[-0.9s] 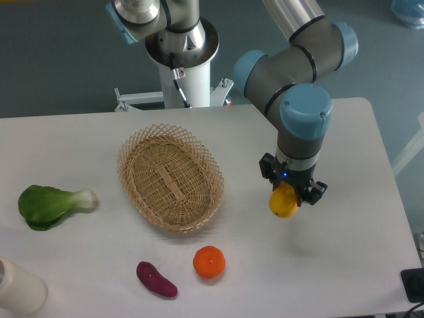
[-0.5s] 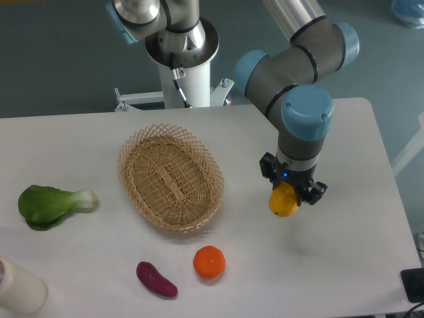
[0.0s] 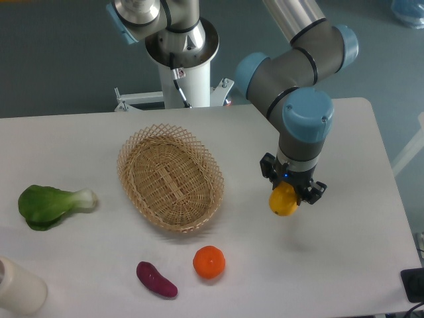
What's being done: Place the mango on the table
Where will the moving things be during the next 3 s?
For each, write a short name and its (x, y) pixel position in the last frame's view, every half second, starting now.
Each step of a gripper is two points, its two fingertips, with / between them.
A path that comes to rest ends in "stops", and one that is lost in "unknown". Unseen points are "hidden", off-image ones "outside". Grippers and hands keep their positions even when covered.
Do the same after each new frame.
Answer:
yellow mango: (284, 199) (282, 192) (278, 184) (277, 191) stops
gripper: (295, 199)/(280, 190) (294, 194)/(279, 185) (290, 183)/(275, 172) (296, 186)/(268, 165) (306, 190)/(276, 171) (310, 197)/(278, 177) (314, 203)/(282, 181)

